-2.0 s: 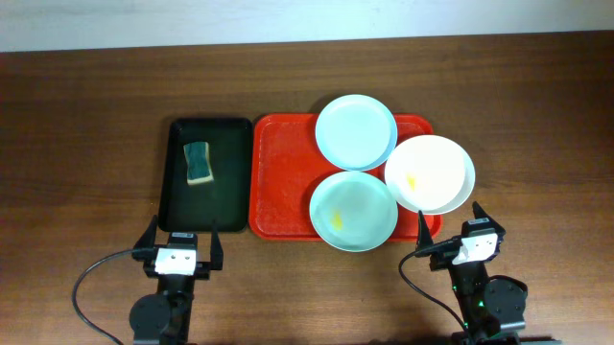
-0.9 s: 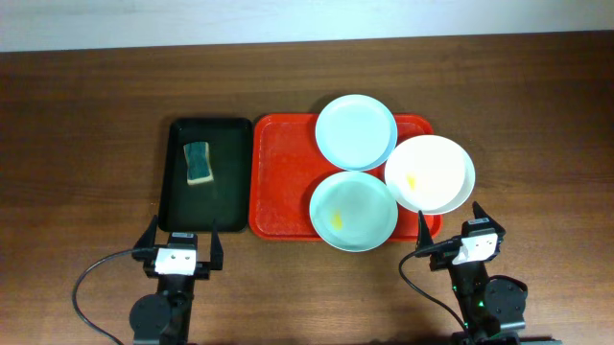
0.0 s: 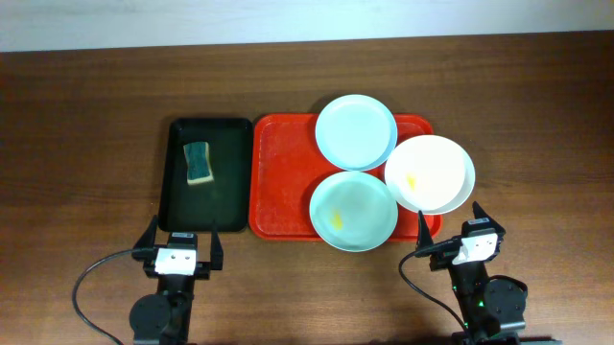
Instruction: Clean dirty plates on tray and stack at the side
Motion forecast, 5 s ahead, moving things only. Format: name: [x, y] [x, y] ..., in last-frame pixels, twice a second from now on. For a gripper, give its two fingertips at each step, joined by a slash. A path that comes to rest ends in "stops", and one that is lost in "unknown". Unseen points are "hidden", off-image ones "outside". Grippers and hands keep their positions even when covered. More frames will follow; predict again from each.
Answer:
robot's left gripper: [158, 217]/[212, 220] [158, 217]/[212, 220] [154, 218]/[208, 219] [180, 210]/[232, 224] [161, 192]/[224, 216] [161, 155]/[221, 178] [190, 178]/[238, 186] [193, 175]/[239, 182] [194, 173]/[240, 179] [194, 171]/[240, 178] [183, 167]/[232, 167]

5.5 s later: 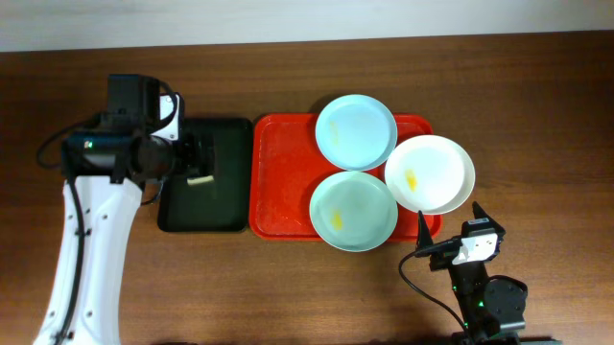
robot's left gripper: [161, 162]/[213, 156] [191, 133]/[191, 133] [179, 144]/[197, 141] [186, 146]/[203, 145] [189, 151]/[205, 150] [191, 154]/[204, 153] [188, 156]/[201, 155] [187, 157]/[202, 156] [191, 163]/[205, 161] [197, 162]/[201, 162] [202, 165]/[202, 165]

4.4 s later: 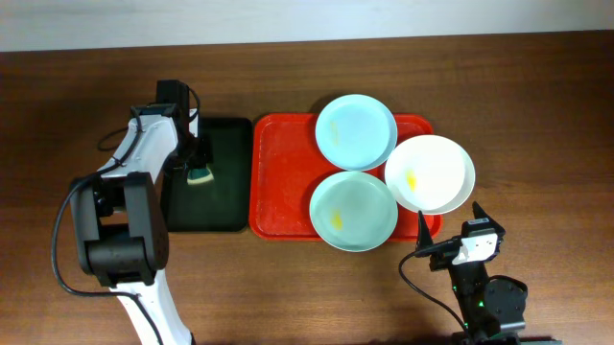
green and yellow sponge: [199, 164] [201, 165] [203, 163] [206, 160] [210, 164] [210, 164] [211, 163] [212, 163] [218, 163] stops
robot's left gripper: [196, 163]/[202, 162] [201, 163]/[201, 163] [204, 156]/[204, 156] [211, 163]/[211, 163] [212, 161]/[212, 161] [212, 161]/[212, 161] [212, 162]/[212, 162] [214, 160]/[214, 160] [223, 156]/[223, 156] [223, 161]/[223, 161] [223, 161]/[223, 161]
robot's right gripper: [421, 213]/[471, 204] [421, 213]/[471, 204] [421, 213]/[471, 204] [421, 213]/[471, 204] [421, 213]/[471, 204] [403, 222]/[448, 206] [436, 214]/[487, 207] [402, 194]/[435, 202] [378, 205]/[401, 206] [383, 203]/[405, 203] [387, 209]/[402, 210]

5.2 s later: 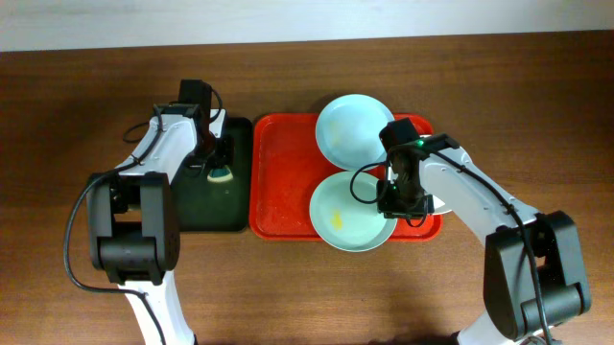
pale green plate: [353, 211] [353, 211] [353, 211] [344, 211] [330, 205] [316, 199] [309, 196] stops
robot's right gripper: [390, 216]/[401, 217] [390, 216]/[401, 216] [390, 217]/[399, 217] [383, 221]/[383, 221] [363, 211]/[363, 211] [351, 207]/[351, 207] [341, 201]/[366, 206] [354, 193]/[366, 192] [350, 192]/[358, 191] [349, 194]/[352, 194] [350, 193]/[350, 193]

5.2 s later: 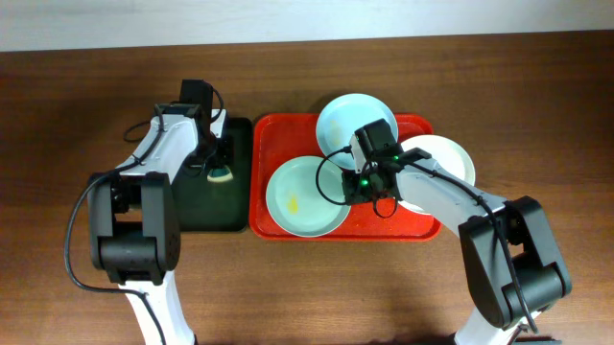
green and yellow sponge: [220, 163] [206, 156] [203, 154] [204, 154] [208, 149] [250, 156] [285, 176] [286, 184] [285, 189] [285, 191] [284, 195]
robot's left gripper: [222, 161]/[222, 161] [205, 151]/[205, 151] [204, 150]/[204, 150] [204, 150]/[204, 150] [213, 149]/[213, 149] [240, 147]/[240, 147] [294, 171]/[294, 171] [285, 176]/[285, 176] [285, 185]/[285, 185] [285, 186]/[285, 186] [287, 191]/[287, 191]

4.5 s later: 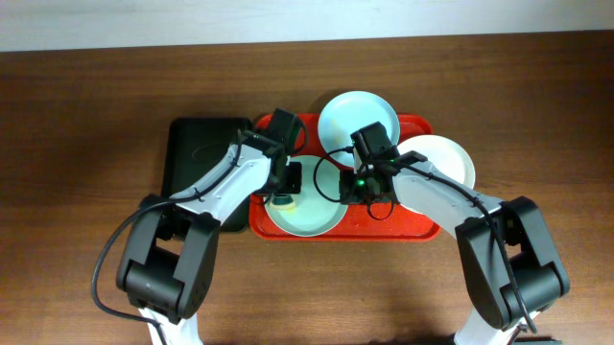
green and yellow sponge: [285, 191] [284, 195] [289, 188] [292, 185] [287, 196] [288, 191] [290, 187] [290, 185] [307, 183] [301, 190] [252, 176]
robot's left gripper: [285, 186]/[285, 186] [287, 191]/[287, 191] [304, 190]/[304, 190] [295, 177]/[295, 177] [287, 195]/[287, 195] [318, 191]/[318, 191] [298, 186]/[298, 186] [293, 182]/[293, 182] [312, 178]/[312, 178] [316, 197]/[316, 197] [259, 169]/[259, 169]

